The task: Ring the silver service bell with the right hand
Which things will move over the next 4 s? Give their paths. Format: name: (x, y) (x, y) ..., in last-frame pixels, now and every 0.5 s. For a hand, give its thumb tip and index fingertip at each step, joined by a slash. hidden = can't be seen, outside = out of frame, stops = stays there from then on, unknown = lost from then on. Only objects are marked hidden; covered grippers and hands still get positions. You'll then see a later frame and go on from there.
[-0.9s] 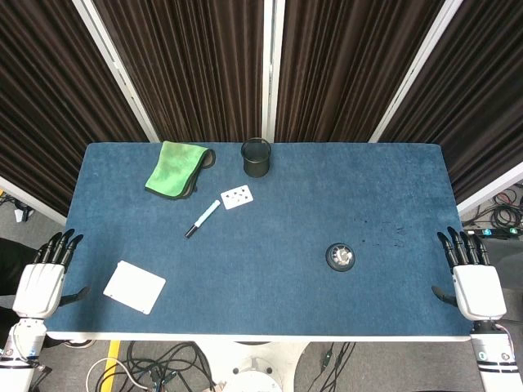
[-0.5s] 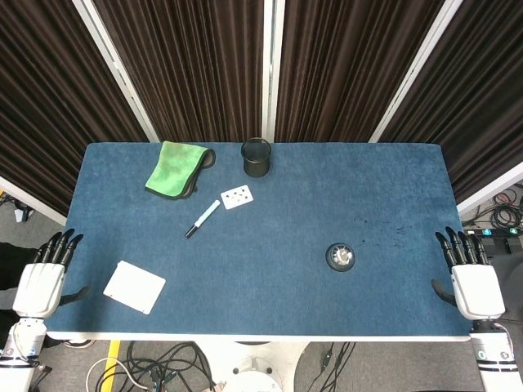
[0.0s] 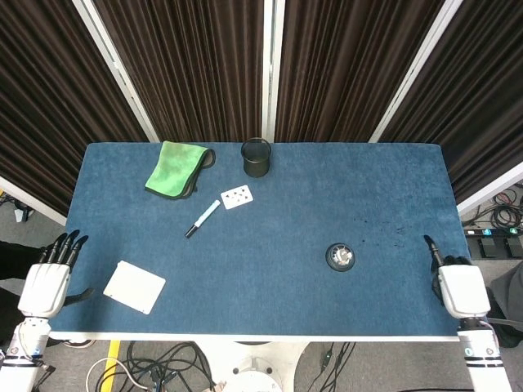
left robot hand: (92, 289)/(87, 236) (91, 289)/(85, 237) (85, 290)/(79, 238) stops
right robot hand: (436, 270)/(425, 236) (390, 278)/(370, 250) (372, 276)/(346, 249) (367, 274)/(345, 250) (363, 272)/(342, 248) (362, 275)/(342, 250) (364, 276)/(344, 252) (376, 273)/(358, 246) (420, 262)/(409, 220)

